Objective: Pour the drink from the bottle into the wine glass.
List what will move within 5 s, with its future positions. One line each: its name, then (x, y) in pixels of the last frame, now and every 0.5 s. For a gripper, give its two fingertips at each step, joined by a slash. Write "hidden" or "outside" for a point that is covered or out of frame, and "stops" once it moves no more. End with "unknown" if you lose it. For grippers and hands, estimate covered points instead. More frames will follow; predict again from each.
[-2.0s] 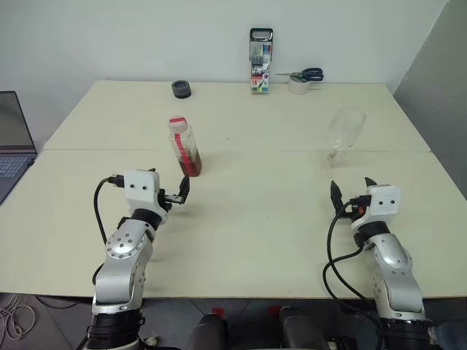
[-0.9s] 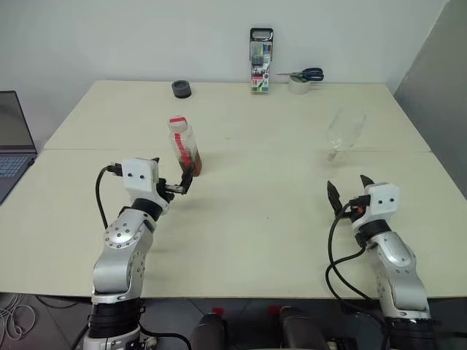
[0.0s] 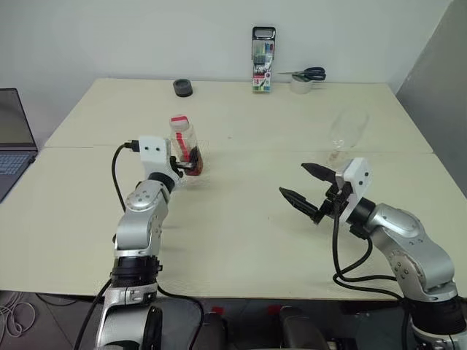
clear plastic drink bottle: (186, 147) (186, 147) (186, 147) (209, 153) (232, 160) (274, 176) (274, 180) (274, 180) (277, 192) (276, 177) (276, 177)
bottle cap with red stripe: (180, 121) (180, 121) (180, 121) (204, 128) (228, 135) (274, 149) (275, 156) (275, 157) (282, 170) (279, 152) (281, 154)
left gripper: (165, 143)/(197, 147) (171, 131)/(203, 134) (174, 128)/(205, 131) (199, 135)/(225, 139) (224, 141)/(245, 148) (278, 156)/(287, 175) (279, 161)/(287, 182) (279, 162)/(287, 182) (285, 174)/(293, 195) (283, 159)/(290, 179) (284, 160)/(290, 180)
right gripper: (279, 187)/(301, 164) (274, 182)/(294, 157) (271, 181)/(292, 155) (273, 179)/(294, 153) (275, 178)/(296, 151) (263, 155)/(291, 132) (257, 159)/(283, 136) (258, 158)/(271, 144) (268, 179)/(270, 158) (255, 162)/(282, 134) (260, 152)/(281, 136)

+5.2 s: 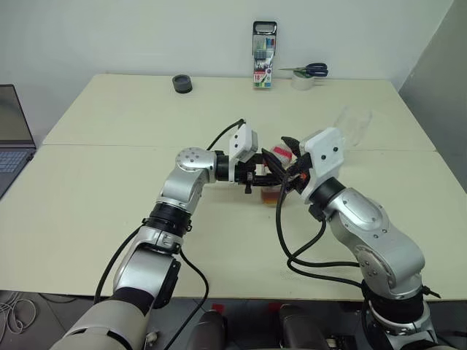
clear plastic drink bottle: (276, 177) (273, 177) (270, 176) (270, 174) (271, 173) (269, 176) (266, 179) stops
bottle cap with red stripe: (281, 155) (277, 153) (274, 152) (274, 150) (275, 148) (273, 151) (270, 153) (266, 152) (268, 153) stops
left gripper: (284, 160)/(290, 180) (281, 160)/(288, 179) (278, 158)/(285, 177) (277, 156)/(284, 175) (277, 155)/(284, 174) (275, 158)/(283, 178) stops
right gripper: (262, 149)/(281, 137) (262, 156)/(276, 135) (262, 154)/(281, 130) (259, 147)/(290, 128) (253, 152)/(279, 133) (253, 156)/(269, 137) (257, 160)/(265, 139) (272, 163)/(289, 132) (255, 157)/(280, 125) (252, 157)/(276, 124) (256, 157)/(280, 126)

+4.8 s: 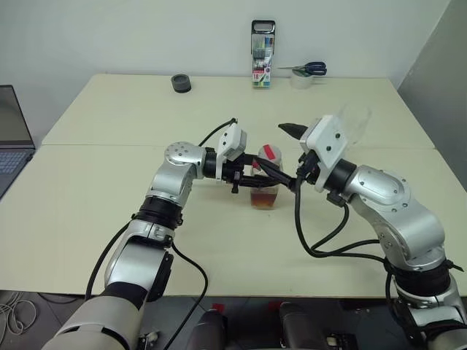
clear plastic drink bottle: (266, 179) (265, 179) (265, 179) (264, 179) (264, 179) (265, 179) (266, 180) (265, 182) (244, 176) (198, 155) (157, 137)
bottle cap with red stripe: (269, 155) (269, 155) (269, 155) (268, 155) (269, 155) (269, 156) (270, 157) (282, 155) (302, 171) (304, 222) (301, 254)
left gripper: (273, 161)/(281, 181) (273, 161)/(280, 181) (273, 161)/(280, 182) (272, 161)/(279, 182) (272, 161)/(279, 182) (272, 162)/(279, 182) (273, 163)/(281, 184) (272, 166)/(279, 186) (248, 160)/(258, 177) (195, 139)/(212, 149) (147, 122)/(169, 125)
right gripper: (254, 157)/(278, 125) (258, 158)/(283, 128) (261, 160)/(286, 129) (266, 161)/(291, 131) (262, 166)/(286, 134) (259, 163)/(282, 136) (255, 166)/(272, 144) (269, 159)/(282, 143) (281, 161)/(297, 142) (263, 178)/(281, 155) (241, 192)/(261, 166)

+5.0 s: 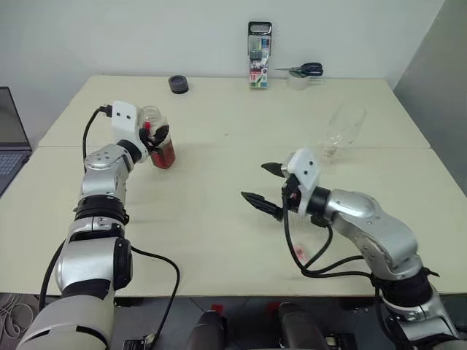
clear plastic drink bottle: (157, 137) (149, 139) (151, 138) (155, 137) (151, 138) (147, 139) stops
clear wine glass: (341, 136) (340, 136) (340, 136) (344, 137) (342, 135) (340, 134) (313, 138) (270, 145) (236, 151) stops
left gripper: (147, 122)/(169, 125) (134, 140)/(167, 143) (134, 154)/(165, 159) (173, 169)/(195, 186) (205, 170)/(221, 195) (211, 168)/(226, 194) (201, 166)/(218, 191) (182, 164)/(204, 186) (169, 158)/(194, 180) (171, 147)/(197, 169) (178, 152)/(205, 173)
right gripper: (241, 192)/(261, 166) (232, 192)/(251, 165) (252, 209)/(271, 184) (294, 186)/(323, 177) (313, 158)/(343, 155) (322, 149)/(341, 147) (302, 153)/(313, 150) (259, 163)/(274, 156) (223, 171)/(244, 160) (222, 174)/(247, 159) (252, 194)/(269, 173)

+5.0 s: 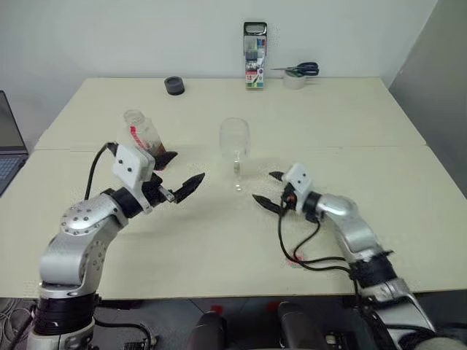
clear plastic drink bottle: (147, 139) (157, 137) (157, 137) (157, 137) (158, 137) (159, 136) (172, 128) (189, 112) (201, 96) (205, 95) (207, 90)
left gripper: (178, 152)/(205, 173) (143, 173)/(175, 179) (142, 160)/(174, 164) (142, 154)/(173, 157) (145, 148)/(171, 151) (148, 142)/(170, 145) (163, 128)/(181, 135) (185, 105)/(192, 119) (201, 82)/(199, 104) (206, 81)/(200, 101) (206, 74)/(199, 94)
right gripper: (252, 194)/(269, 173) (250, 213)/(261, 179) (250, 211)/(263, 177) (248, 209)/(262, 175) (246, 205)/(260, 172) (244, 201)/(259, 168) (251, 188)/(268, 157) (261, 174)/(281, 144) (274, 161)/(296, 131) (275, 163)/(296, 133) (269, 168)/(290, 139)

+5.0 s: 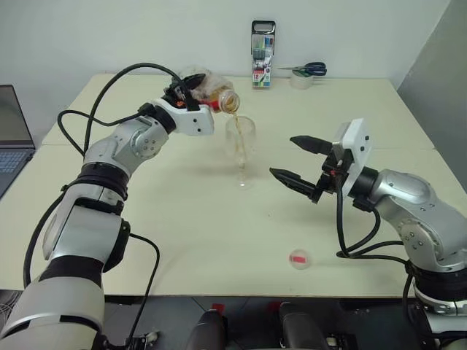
clear plastic drink bottle: (207, 90) (204, 84) (203, 79) (203, 78) (205, 77) (205, 74) (207, 77) (206, 82) (179, 105) (150, 134) (151, 144)
left gripper: (206, 74)/(199, 94) (202, 68)/(196, 88) (201, 63)/(194, 83) (202, 62)/(194, 82) (204, 60)/(196, 80) (204, 58)/(196, 78) (207, 60)/(199, 80) (203, 70)/(207, 87) (171, 102)/(193, 110) (139, 139)/(164, 142) (139, 153)/(168, 158)
right gripper: (269, 168)/(290, 139) (265, 168)/(286, 139) (262, 167)/(284, 139) (257, 168)/(281, 141) (247, 176)/(272, 150) (245, 179)/(270, 152) (245, 178)/(270, 152) (247, 173)/(272, 146) (245, 174)/(267, 144) (241, 183)/(260, 151) (245, 185)/(263, 154)

